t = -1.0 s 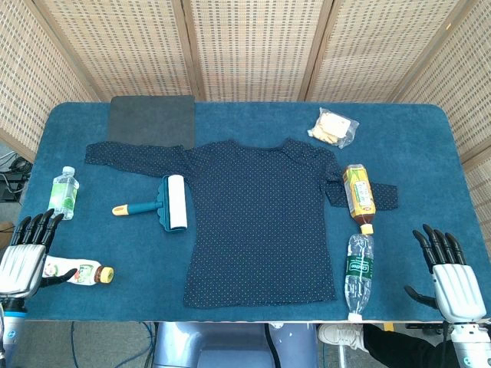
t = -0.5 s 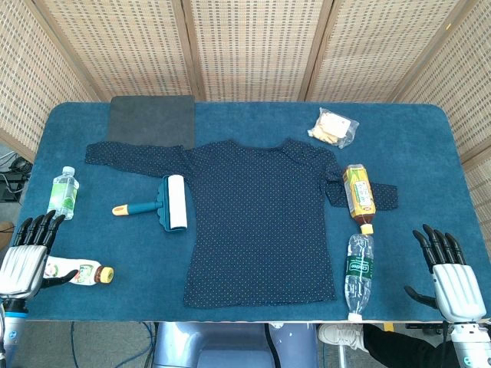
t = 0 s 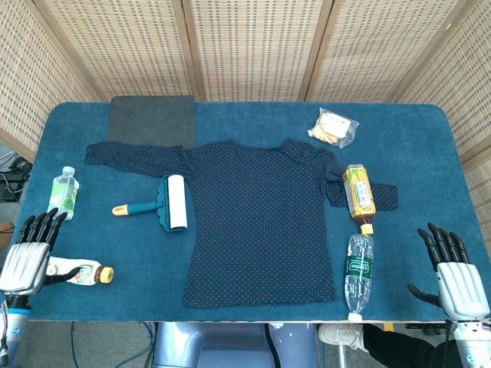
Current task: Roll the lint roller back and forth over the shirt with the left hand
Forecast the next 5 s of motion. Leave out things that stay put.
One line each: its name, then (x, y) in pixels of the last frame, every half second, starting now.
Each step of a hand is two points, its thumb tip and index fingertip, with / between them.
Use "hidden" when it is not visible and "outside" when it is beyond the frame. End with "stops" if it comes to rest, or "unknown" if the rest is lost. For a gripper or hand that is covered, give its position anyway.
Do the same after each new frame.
teal lint roller: (160, 205) (160, 205) (160, 205) (160, 205) (160, 205) (160, 205) (160, 204) (163, 201) (167, 199) (174, 199) (192, 200)
left robot hand: (81, 268)/(67, 212) (94, 235)/(81, 179) (111, 222)/(110, 193) (121, 213)/(121, 193) (130, 215)/(131, 197) (136, 216)/(137, 200) (141, 216)/(141, 201) (142, 212)/(142, 199) (143, 206)/(146, 195) (151, 206)/(153, 195) (170, 206)/(175, 195)
right robot hand: (408, 285)/(418, 229) (411, 284)/(422, 228) (415, 281)/(428, 226) (417, 280)/(430, 225) (418, 280)/(432, 224) (420, 279)/(434, 224) (420, 279)/(434, 224) (421, 278)/(436, 223) (423, 278)/(439, 223) (426, 278)/(442, 222) (427, 277)/(444, 223)

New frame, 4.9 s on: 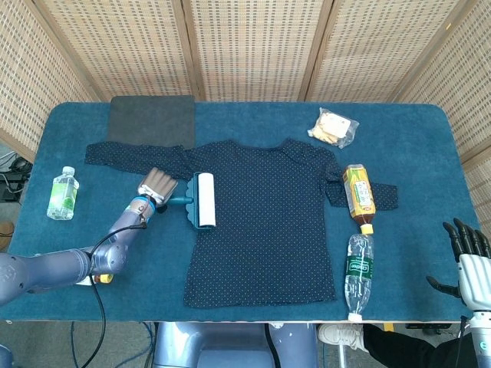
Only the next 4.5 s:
teal lint roller: (189, 200) (204, 200) (231, 205) (210, 207) (194, 208) (216, 210) (231, 212) (207, 210) (186, 207) (176, 206)
left robot hand: (166, 206)/(172, 195) (182, 205)/(188, 195) (211, 210)/(219, 199) (191, 211)/(198, 201) (174, 213)/(182, 202) (196, 214)/(203, 204) (212, 216)/(219, 204) (185, 214)/(195, 197) (164, 215)/(179, 184) (157, 215)/(169, 172)
right robot hand: (427, 278)/(443, 223) (430, 277)/(447, 222) (431, 276)/(449, 222) (427, 278)/(443, 223) (422, 279)/(437, 224) (425, 278)/(441, 224) (425, 278)/(441, 224) (418, 282)/(431, 227) stops

